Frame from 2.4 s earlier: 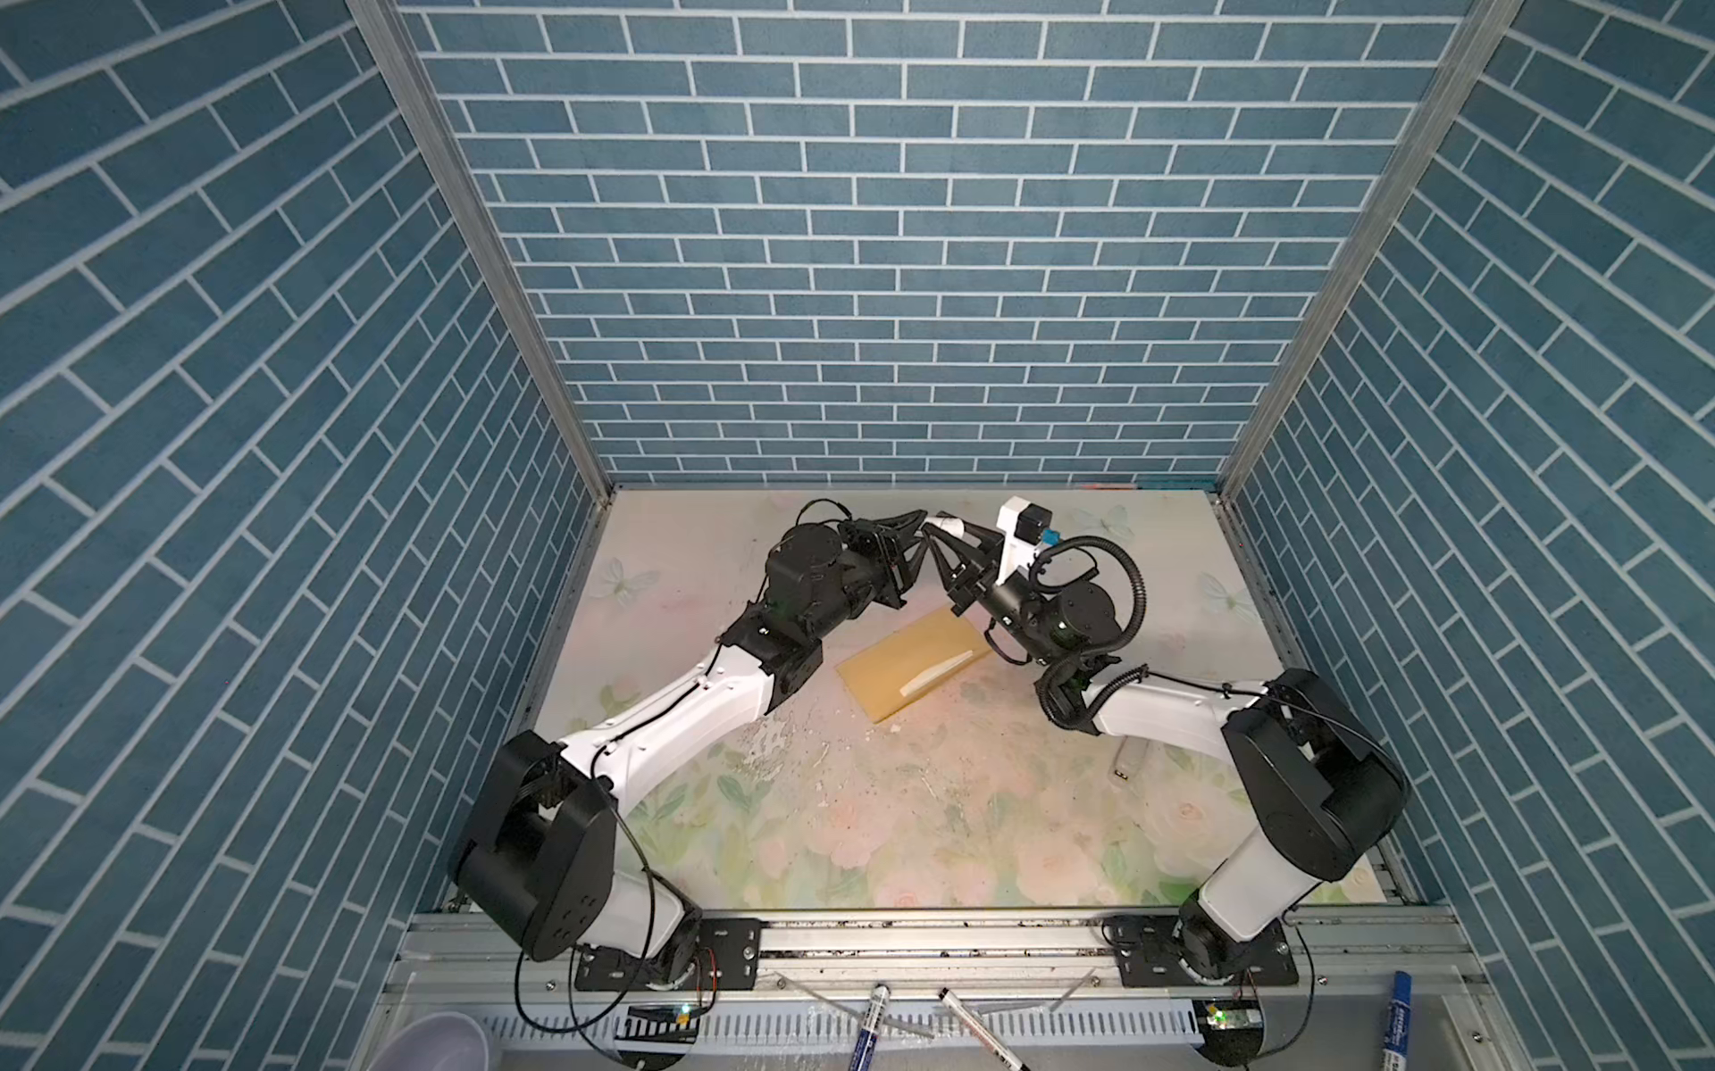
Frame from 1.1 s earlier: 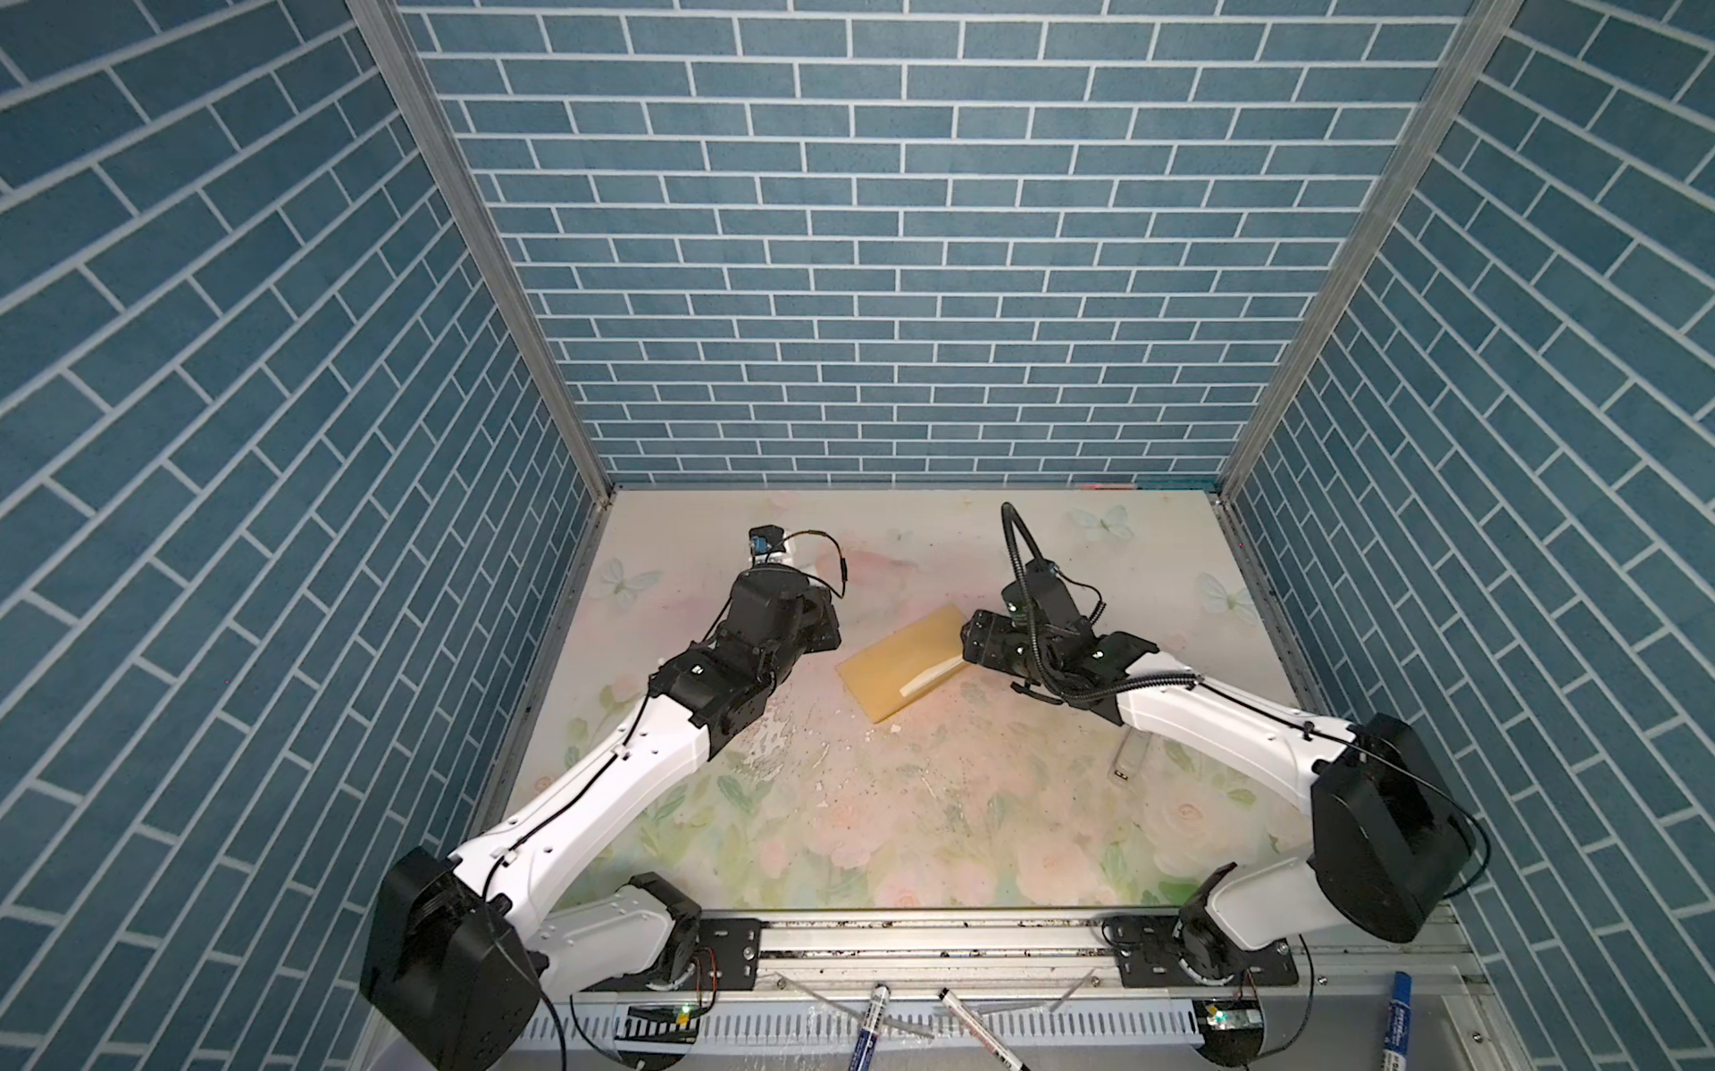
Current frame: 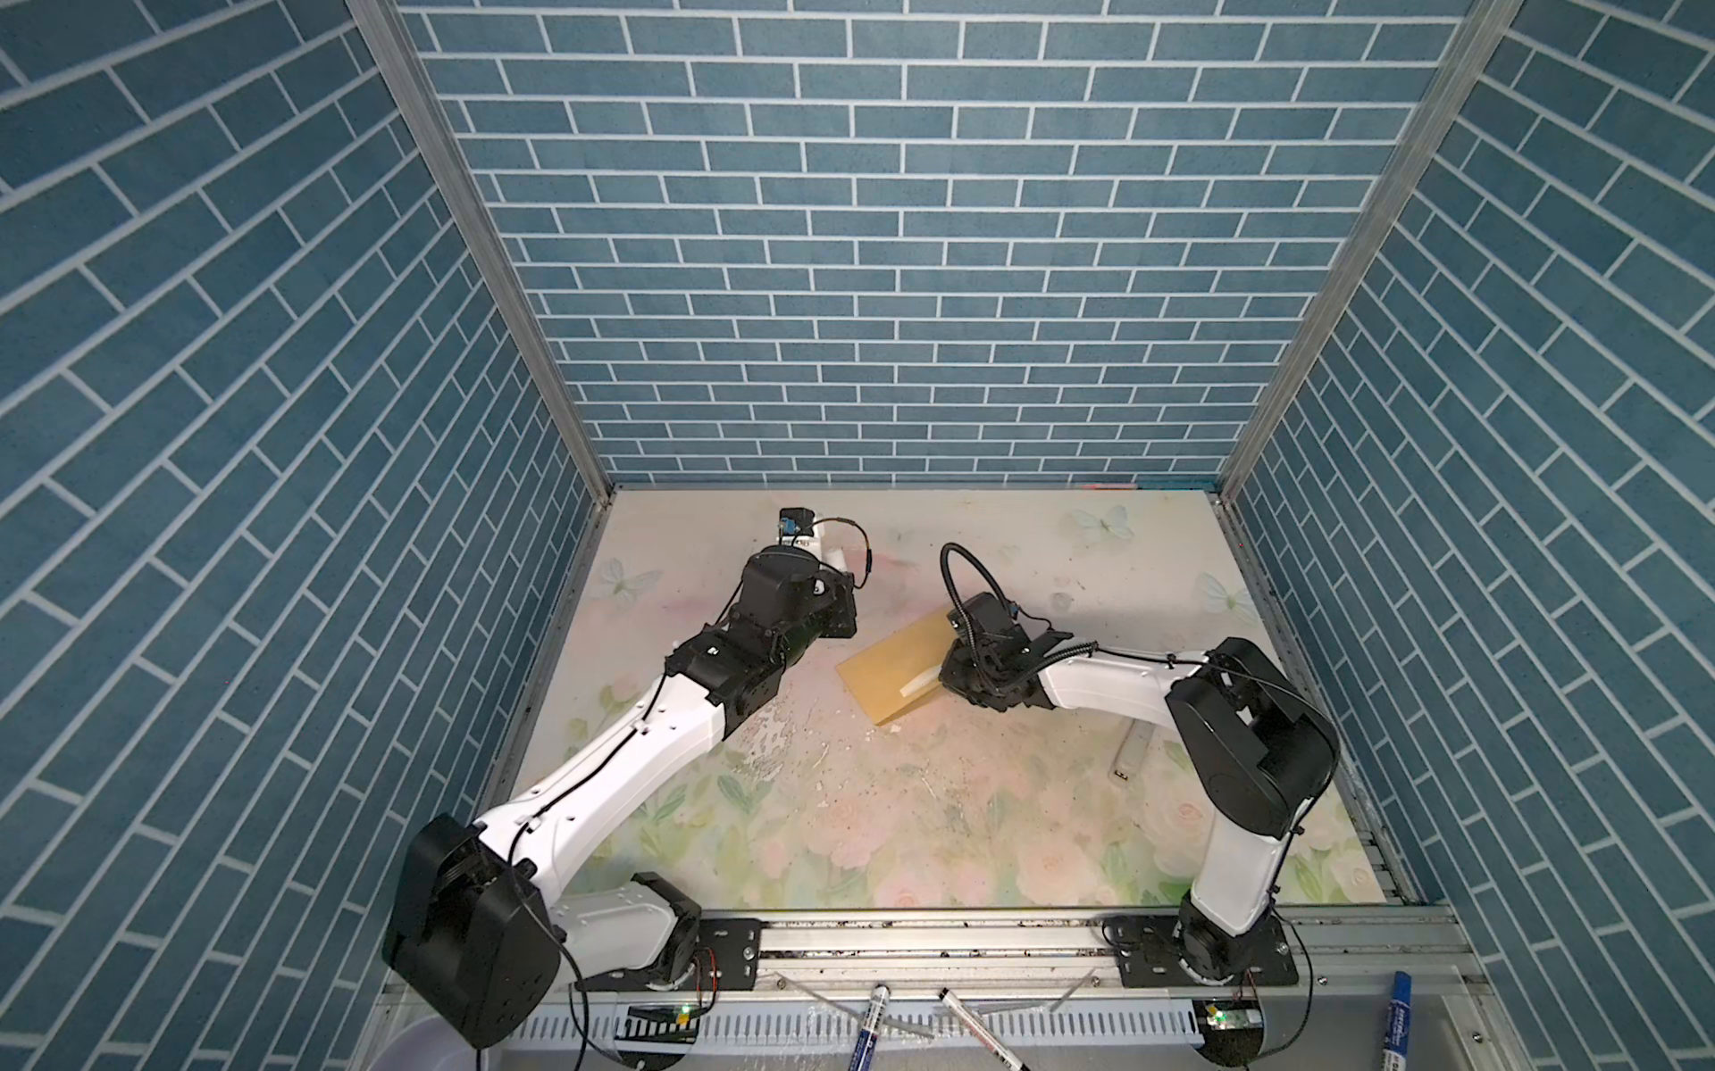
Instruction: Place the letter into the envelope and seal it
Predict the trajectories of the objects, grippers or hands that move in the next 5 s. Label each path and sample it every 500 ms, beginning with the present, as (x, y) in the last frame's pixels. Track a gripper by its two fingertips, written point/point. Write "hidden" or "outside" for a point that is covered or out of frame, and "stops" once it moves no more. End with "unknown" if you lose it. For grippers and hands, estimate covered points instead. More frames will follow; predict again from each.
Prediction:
tan envelope: (908, 667) (905, 672) (913, 683) (926, 691) stops
robot's left gripper: (834, 578)/(852, 578) (837, 577)/(855, 577) (837, 577)/(855, 578) (837, 577)/(855, 578) (838, 579)/(855, 580) (832, 589)/(849, 590) (827, 605)/(845, 605) (827, 622)/(844, 623) (830, 641)/(847, 642) (832, 651)/(848, 651) (849, 666)/(865, 666)
robot's right gripper: (948, 675)/(960, 681) (950, 675)/(951, 675) (947, 660)/(948, 660) (959, 662)/(960, 662) (954, 664)/(956, 664) (939, 637)/(967, 634) (962, 602)/(1018, 602) (969, 610)/(1010, 612) (980, 619)/(998, 620) (984, 627)/(994, 628) (989, 647)/(992, 647)

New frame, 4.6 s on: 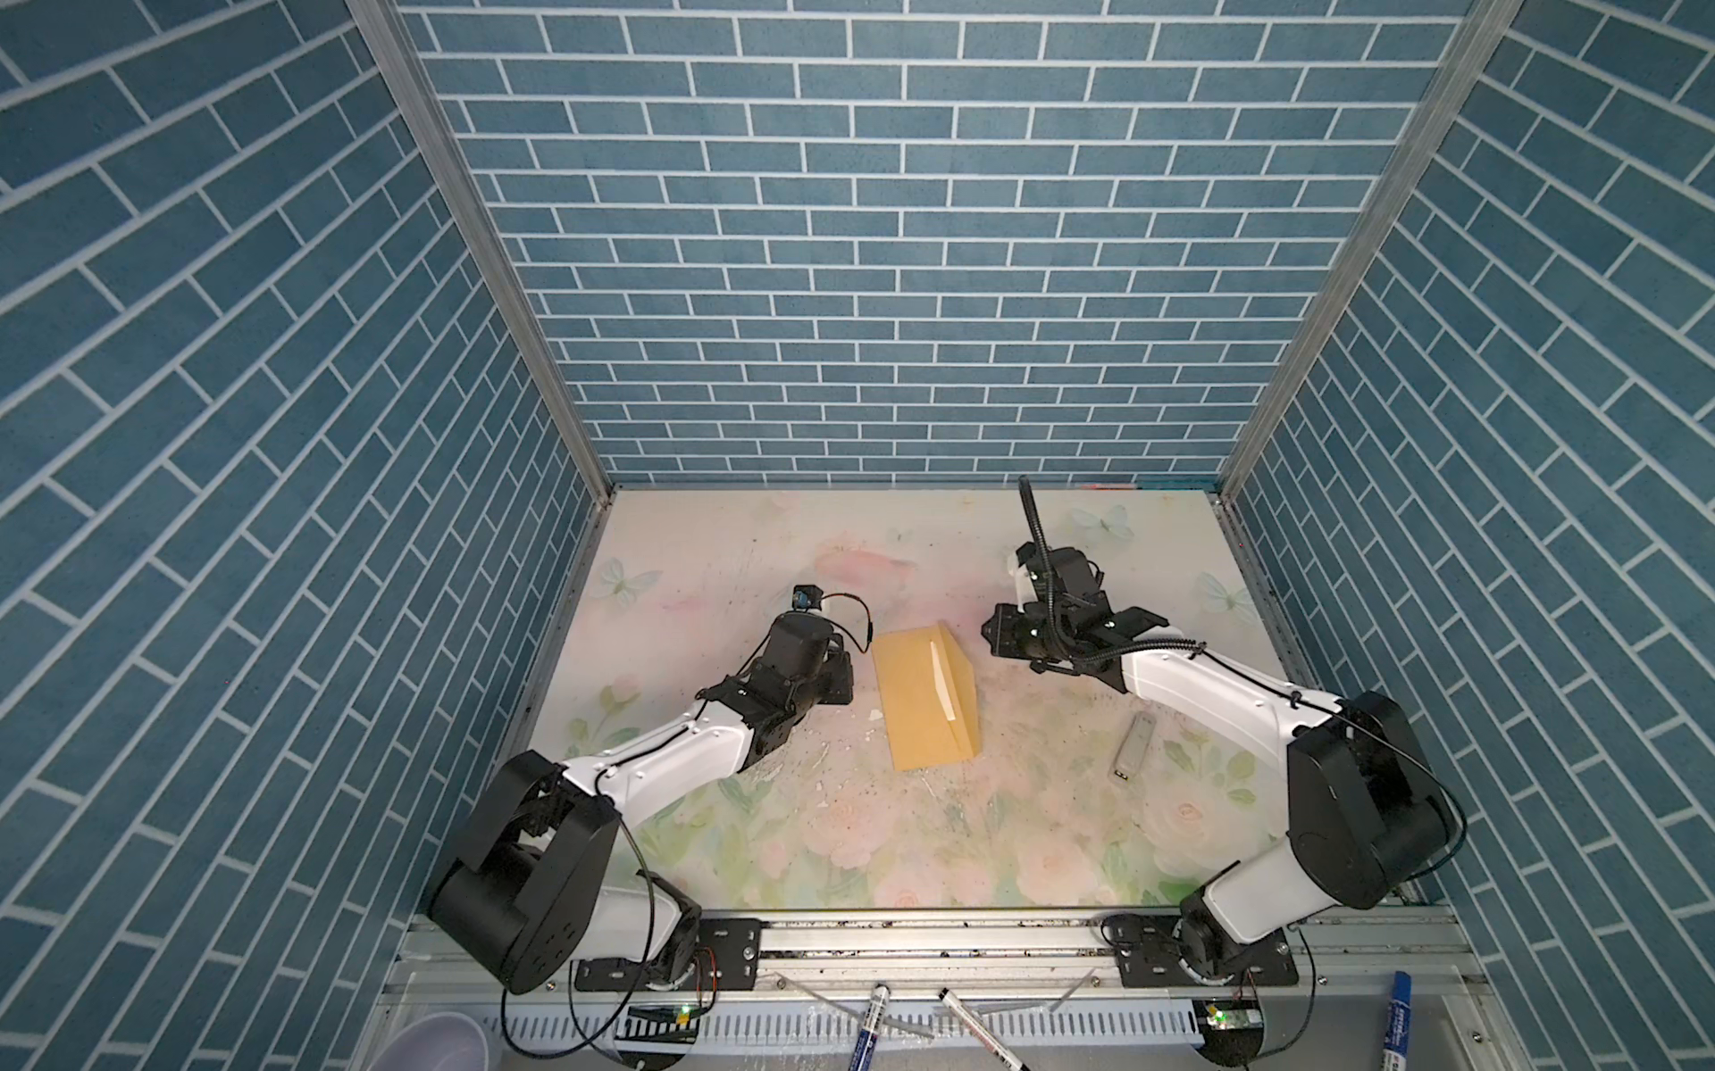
robot's left gripper: (831, 657)/(847, 657) (857, 665)/(872, 666) (875, 669)/(890, 669) stops
robot's right gripper: (983, 630)/(992, 631) (990, 656)/(991, 656) (980, 674)/(981, 674) (958, 668)/(959, 668) (938, 672)/(938, 672) (930, 680)/(931, 680) (920, 685)/(920, 685) (916, 686)/(917, 687) (914, 687)/(915, 687) (905, 698)/(906, 698) (907, 704)/(908, 705)

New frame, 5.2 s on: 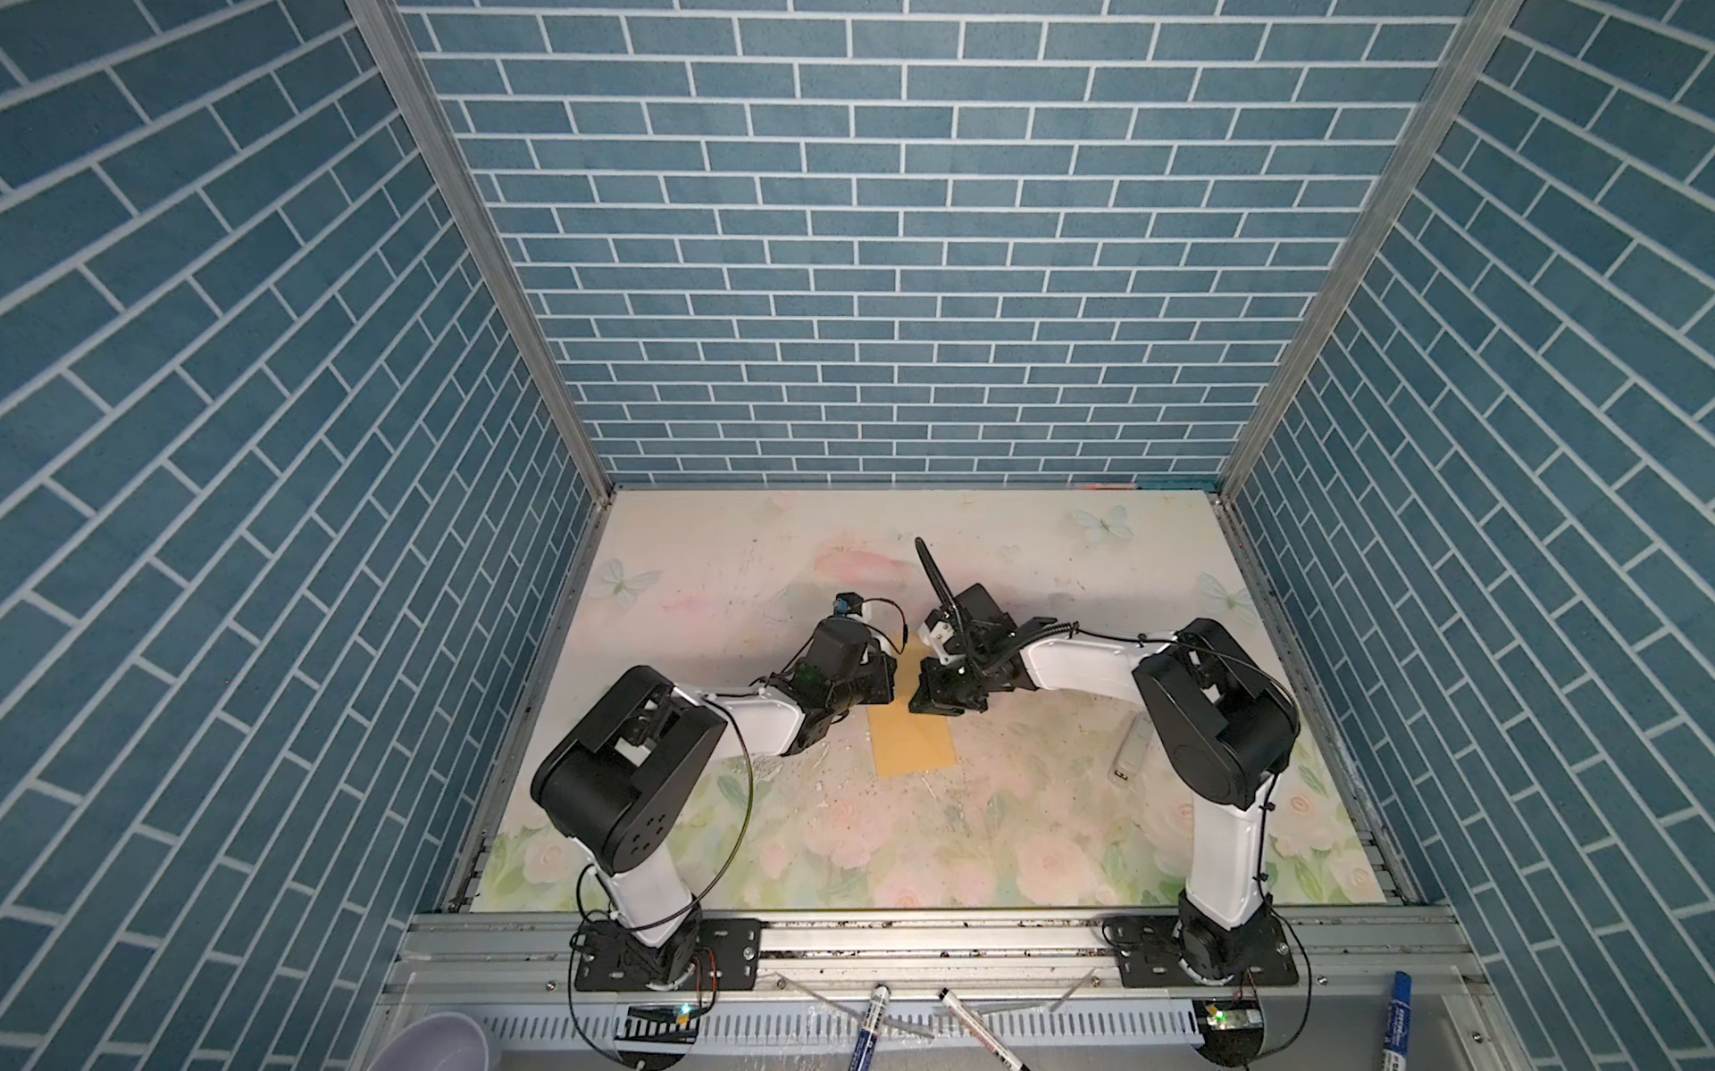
robot's right gripper: (911, 711)/(912, 711) (928, 732)/(929, 732) (928, 731)/(928, 731) (905, 702)/(906, 702) (904, 692)/(905, 692) (913, 662)/(914, 663) (913, 655)/(914, 656) (902, 685)/(903, 685) (908, 698)/(909, 698) (927, 730)/(928, 730) (925, 731)/(926, 731)

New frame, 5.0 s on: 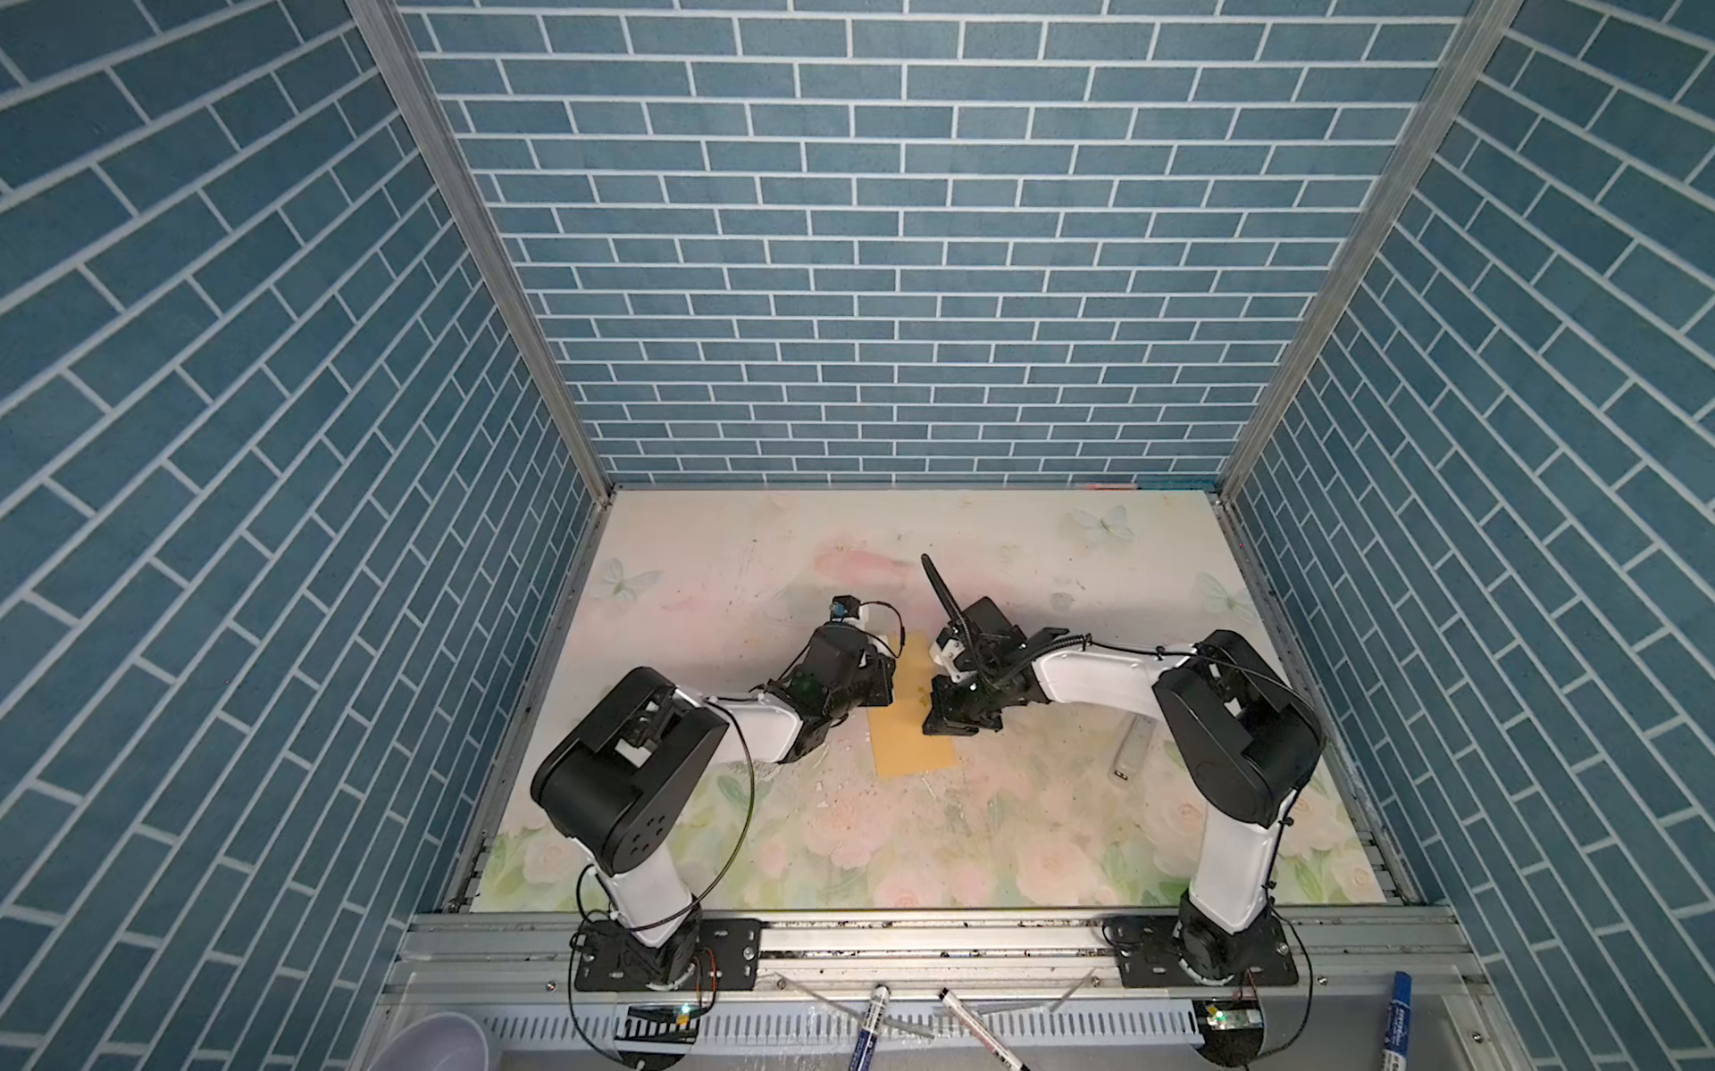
white glue stick: (884, 669) (884, 669) (884, 669) (884, 669) (884, 669) (884, 669) (884, 669) (879, 653) (876, 595) (874, 545) (876, 535)
robot's left gripper: (878, 664)/(892, 664) (878, 664)/(892, 664) (878, 665)/(892, 664) (877, 665)/(892, 664) (877, 665)/(892, 664) (877, 665)/(892, 664) (877, 665)/(892, 664) (876, 649)/(891, 649) (870, 573)/(885, 572) (874, 538)/(885, 536) (878, 531)/(887, 528)
robot's right gripper: (925, 731)/(926, 731) (902, 698)/(903, 698) (905, 701)/(906, 701) (926, 726)/(927, 726) (910, 700)/(911, 700) (912, 698)/(913, 699) (930, 720)/(931, 720) (934, 699)/(935, 699) (916, 626)/(932, 620) (892, 571)/(900, 565) (889, 569)/(892, 565)

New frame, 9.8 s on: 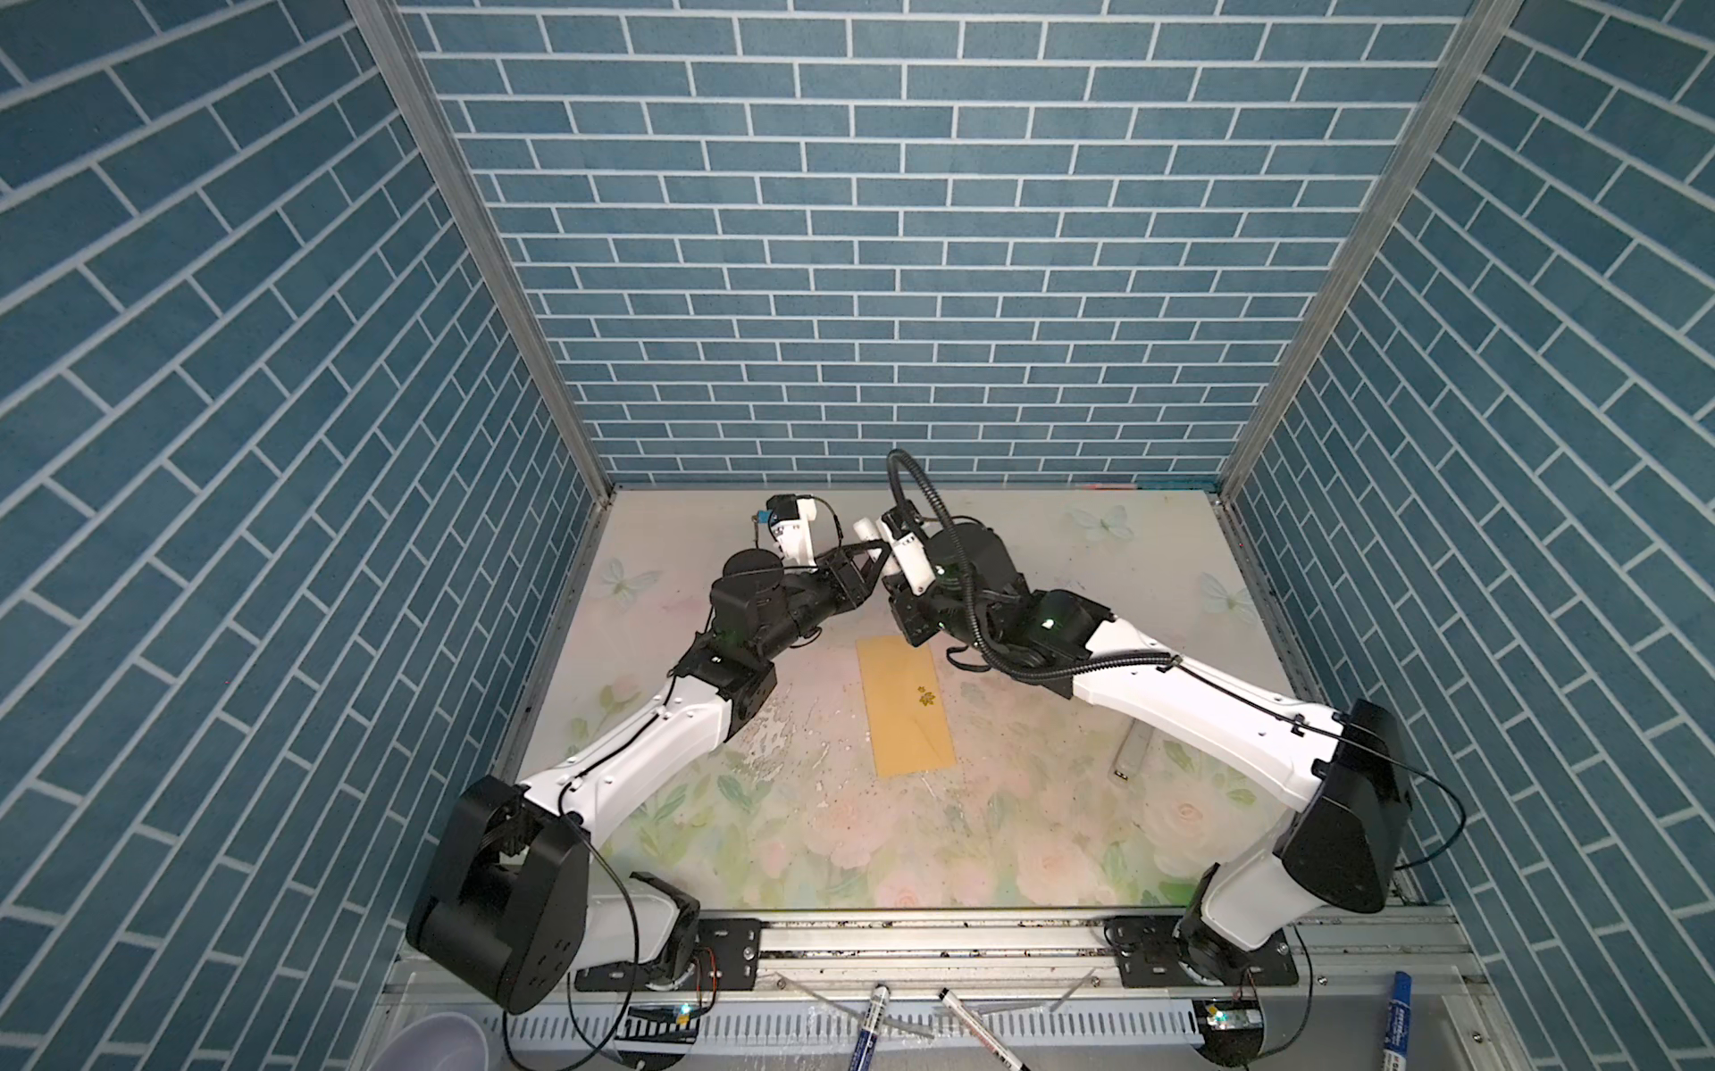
robot's right gripper: (890, 578)/(904, 569) (890, 581)/(907, 569) (912, 572)/(927, 561) (901, 581)/(906, 576) (903, 580)/(907, 577) (899, 581)/(913, 572) (898, 576)/(912, 565) (897, 577)/(913, 564) (920, 581)/(945, 563) (923, 582)/(933, 574) (917, 578)/(922, 574)

